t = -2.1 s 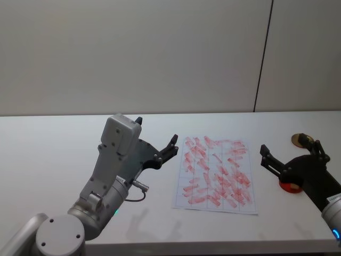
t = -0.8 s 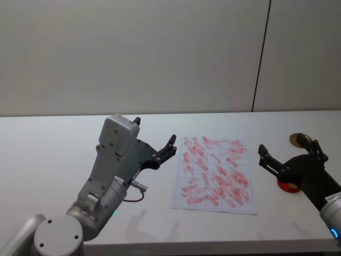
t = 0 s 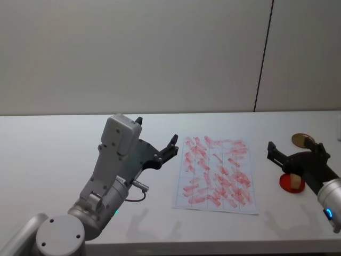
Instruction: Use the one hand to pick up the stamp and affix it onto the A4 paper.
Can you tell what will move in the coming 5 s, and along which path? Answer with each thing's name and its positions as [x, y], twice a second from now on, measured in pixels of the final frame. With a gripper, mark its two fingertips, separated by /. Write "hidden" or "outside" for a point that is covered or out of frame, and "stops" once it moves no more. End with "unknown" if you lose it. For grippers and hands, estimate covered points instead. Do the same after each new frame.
wooden stamp: [296, 180] [296, 180] [296, 180] [296, 180] [295, 179] [294, 178] [293, 179] [292, 180] [292, 181] [292, 172] [294, 155]
robot's right gripper: [269, 146]/[302, 141] [282, 147]/[315, 146] [289, 152]/[321, 155] [285, 159]/[316, 163] [279, 165]/[308, 169] [283, 173]/[300, 175] [289, 175]/[296, 176] [287, 175]/[294, 176] [285, 180]/[292, 182] [284, 181]/[291, 182] [287, 157]/[294, 159]

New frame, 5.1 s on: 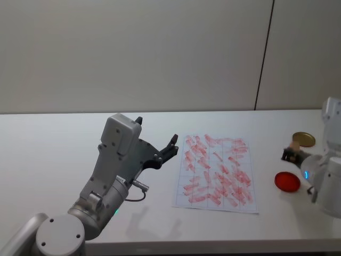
wooden stamp: [294, 152] [278, 140] [247, 164] [237, 189] [230, 194] [228, 194] [230, 194] [238, 185] [257, 165] [278, 151] [297, 161]
robot's right gripper: [288, 150]/[295, 152] [271, 139]/[278, 140] [243, 164]/[250, 164] [233, 189]/[240, 189] [227, 195]/[234, 194] [224, 197]/[230, 197] [225, 199]/[231, 199] [228, 194]/[235, 194] [241, 164]/[247, 164] [274, 151]/[282, 151] [293, 164]/[300, 165]

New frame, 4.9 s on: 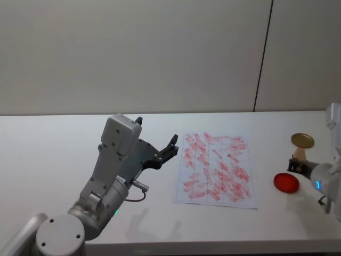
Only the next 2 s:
wooden stamp: [298, 159] [294, 170] [287, 178] stops
robot's right gripper: [292, 162]/[299, 163] [288, 171]/[295, 172] [279, 175]/[292, 176] [274, 164]/[301, 166] [279, 148]/[310, 149]

